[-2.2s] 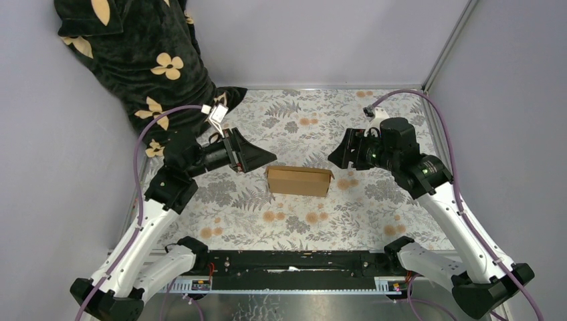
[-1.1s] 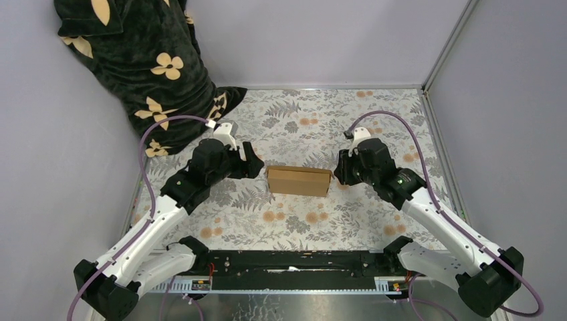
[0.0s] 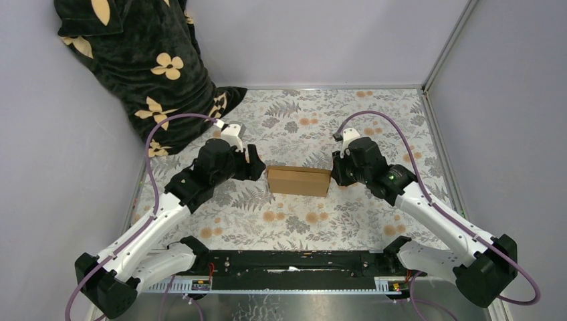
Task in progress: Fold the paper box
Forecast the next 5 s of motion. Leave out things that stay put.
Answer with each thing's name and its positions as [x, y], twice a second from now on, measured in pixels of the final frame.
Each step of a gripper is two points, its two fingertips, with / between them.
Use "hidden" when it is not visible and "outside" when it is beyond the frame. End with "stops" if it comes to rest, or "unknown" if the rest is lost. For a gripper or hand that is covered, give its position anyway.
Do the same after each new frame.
robot's left gripper: [249, 162]/[266, 165] [250, 163]/[266, 166] [251, 164]/[267, 167] [254, 165]/[268, 168] [259, 168]/[269, 171] [260, 169]/[267, 171] stops

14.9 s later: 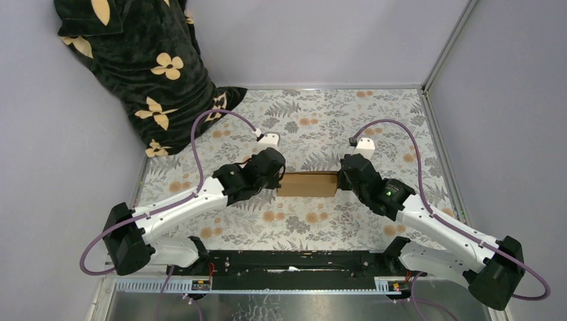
brown cardboard box: [307, 184] [308, 181] [308, 180] [308, 179] [308, 180] [308, 181] [307, 182] [308, 182] [310, 181] [313, 179] [321, 174]
robot's left gripper: [277, 176]/[277, 176] [279, 170]/[279, 170] [278, 166]/[278, 166] [278, 165]/[278, 165] [279, 166]/[279, 166] [278, 168]/[278, 168] [278, 169]/[278, 169] [278, 169]/[278, 169] [282, 164]/[282, 164] stops
robot's right gripper: [340, 175]/[340, 175] [340, 174]/[340, 174] [341, 174]/[341, 174] [342, 173]/[342, 173] [343, 173]/[343, 173] [342, 173]/[342, 173] [342, 175]/[342, 175] [342, 180]/[342, 180] [346, 180]/[346, 180] [347, 181]/[347, 181] [350, 184]/[350, 184]

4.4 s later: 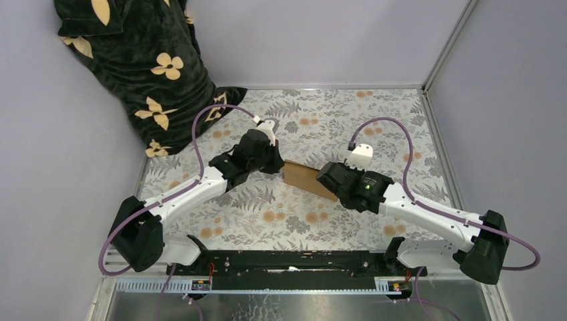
brown cardboard box: [312, 180] [319, 174] [327, 169] [327, 162] [325, 155] [325, 157] [325, 159] [324, 161] [323, 168] [310, 178] [296, 189]
robot's left gripper: [283, 163]/[283, 163] [285, 164]/[285, 164] [278, 166]/[278, 166] [278, 166]/[278, 166] [280, 169]/[280, 169] [293, 172]/[293, 172] [295, 166]/[295, 166] [290, 164]/[290, 164] [282, 161]/[282, 161] [261, 163]/[261, 163] [249, 158]/[249, 158]
robot's right gripper: [347, 180]/[347, 180] [349, 183]/[349, 183] [363, 196]/[363, 196] [360, 194]/[360, 194] [332, 168]/[332, 168] [324, 169]/[342, 168] [322, 146]/[348, 146] [311, 150]/[332, 147] [321, 161]/[328, 159] [309, 182]/[313, 176] [297, 199]/[298, 192]

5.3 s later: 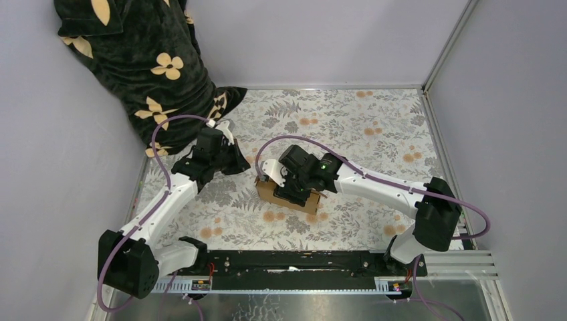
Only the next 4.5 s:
robot's left gripper: [250, 165]/[250, 165] [252, 166]/[252, 166] [251, 162]/[251, 162] [249, 163]/[249, 163] [246, 160]/[246, 160] [241, 148]/[245, 147] [230, 129]/[249, 123] [257, 158]/[281, 159] [241, 166]/[249, 167] [234, 161]/[255, 163]
robot's right gripper: [292, 202]/[295, 188] [287, 200]/[293, 176] [303, 167]/[315, 155] [324, 192]/[333, 184] [326, 187]/[338, 179] [335, 177]/[361, 172] [324, 162]/[351, 158] [340, 180]/[346, 178] [336, 195]/[343, 192] [321, 197]/[327, 193]

